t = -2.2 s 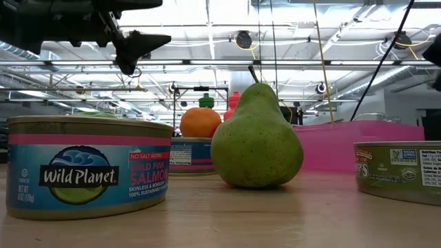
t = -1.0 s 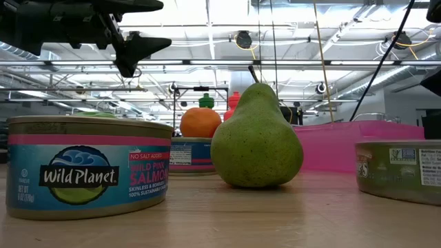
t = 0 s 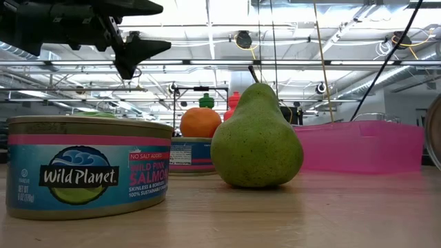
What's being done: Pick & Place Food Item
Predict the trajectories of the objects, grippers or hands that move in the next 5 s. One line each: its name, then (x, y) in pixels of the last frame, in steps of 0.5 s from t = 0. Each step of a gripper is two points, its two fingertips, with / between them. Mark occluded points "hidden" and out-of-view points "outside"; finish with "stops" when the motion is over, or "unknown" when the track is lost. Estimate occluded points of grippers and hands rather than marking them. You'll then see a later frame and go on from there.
green-labelled tin can: (438, 133) (438, 133) (438, 133) (438, 133) (438, 133) (435, 135) (434, 136) (436, 136) (408, 98) (373, 50) (336, 21)
robot's right gripper: outside outside outside outside outside outside outside outside outside outside (326, 16)/(328, 20)

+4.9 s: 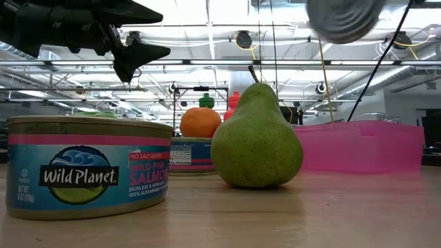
green-labelled tin can: (345, 12) (300, 58) (280, 72) (291, 92) (299, 119) (298, 139) (297, 140) (296, 140) hidden hidden hidden
robot's right gripper: outside/(347, 8) (297, 61)/(303, 56) (263, 64)/(266, 65) (304, 102)/(300, 94) (309, 136)/(301, 125) (306, 150)/(296, 135) (302, 146)/(293, 131) (300, 144)/(294, 131) (294, 138)/(289, 123) (305, 152)/(297, 136) (291, 121)/(292, 109)

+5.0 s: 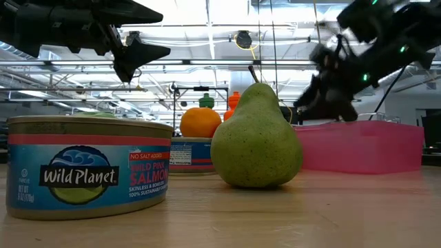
round green fruit: (95, 141) (95, 141) (95, 141) (95, 141) (95, 141) (100, 141) (111, 142) (122, 142) (125, 143) (126, 143) (128, 141)
robot's left gripper: (171, 50)/(163, 17) (171, 49)/(163, 17) (167, 67)/(161, 34) (126, 78)/(129, 52) (76, 108)/(86, 97) (87, 117)/(106, 106) (74, 156)/(96, 158) (83, 153)/(88, 152) (115, 117)/(114, 110) (151, 106)/(128, 100) (144, 127)/(119, 132)
robot's right gripper: (291, 121)/(292, 109) (293, 56)/(288, 64) (304, 40)/(294, 56) (305, 42)/(294, 56) (305, 44)/(294, 58) (305, 46)/(294, 59) stops

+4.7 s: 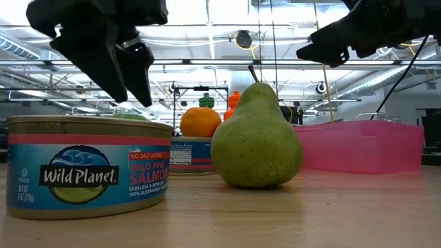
round green fruit: (126, 143) (130, 140) (160, 102) (196, 54) (256, 15) (274, 33) (273, 38) (281, 34) (289, 30) (295, 57) (309, 100)
robot's left gripper: (151, 107)/(127, 103) (141, 138)/(116, 148) (132, 148)/(112, 156) (167, 87)/(165, 79) (262, 12)/outside (275, 31)/(286, 13) (276, 32)/(286, 13) (277, 24)/(288, 3) (275, 17)/outside (274, 27)/outside (272, 38)/(285, 18)
robot's right gripper: (306, 47)/(295, 60) (306, 47)/(295, 60) (306, 48)/(295, 60) (305, 46)/(295, 60) outside/(288, 17) (293, 6)/(287, 14) (280, 21)/(278, 25) (279, 26)/(279, 26) (296, 13)/(296, 13) (300, 37)/(300, 37) (310, 89)/(310, 89)

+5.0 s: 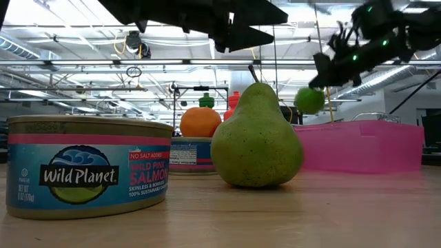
round green fruit: (309, 100) (314, 134) hidden hidden hidden hidden hidden hidden hidden hidden hidden
orange mandarin: (201, 124) (201, 124) (201, 124) (201, 124) (201, 124) (201, 124) (201, 124) (201, 124) (198, 125) (197, 126) (230, 79)
robot's left gripper: (272, 38)/(285, 18) (268, 52)/(280, 36) (266, 57)/(279, 40) (266, 57)/(279, 41) (265, 62)/(278, 44) (252, 74)/(262, 63) (207, 98)/(197, 97) (208, 101)/(201, 108) (208, 122)/(199, 129) (201, 127)/(197, 133) (224, 99)/(227, 92)
robot's right gripper: (310, 89)/(310, 89) (312, 121)/(312, 121) (316, 135)/(316, 135) (314, 133)/(317, 133) (300, 94)/(307, 96) (298, 31)/(291, 40) (306, 42)/(297, 50) (305, 41)/(297, 48) (305, 43)/(297, 50) stops

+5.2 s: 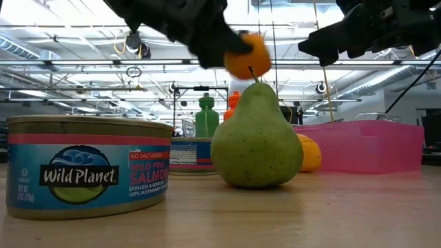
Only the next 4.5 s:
orange mandarin: (247, 56) (271, 33) (271, 35) (271, 37) (274, 42) (290, 70) (301, 112) (301, 126) hidden hidden
robot's left gripper: (249, 64)/(252, 51) (271, 40)/(272, 24) (270, 48)/(270, 32) (272, 46)/(272, 29) (270, 50)/(270, 28) (250, 59)/(251, 34) (253, 57)/(253, 32) stops
robot's right gripper: (305, 45)/(296, 52) (291, 53)/(292, 57) (287, 23)/(283, 42) (270, 32)/(270, 46) (270, 42)/(272, 53) (284, 63)/(296, 67) (291, 115)/(304, 118) (291, 130)/(305, 132) (288, 133)/(305, 134) (288, 118)/(301, 120)

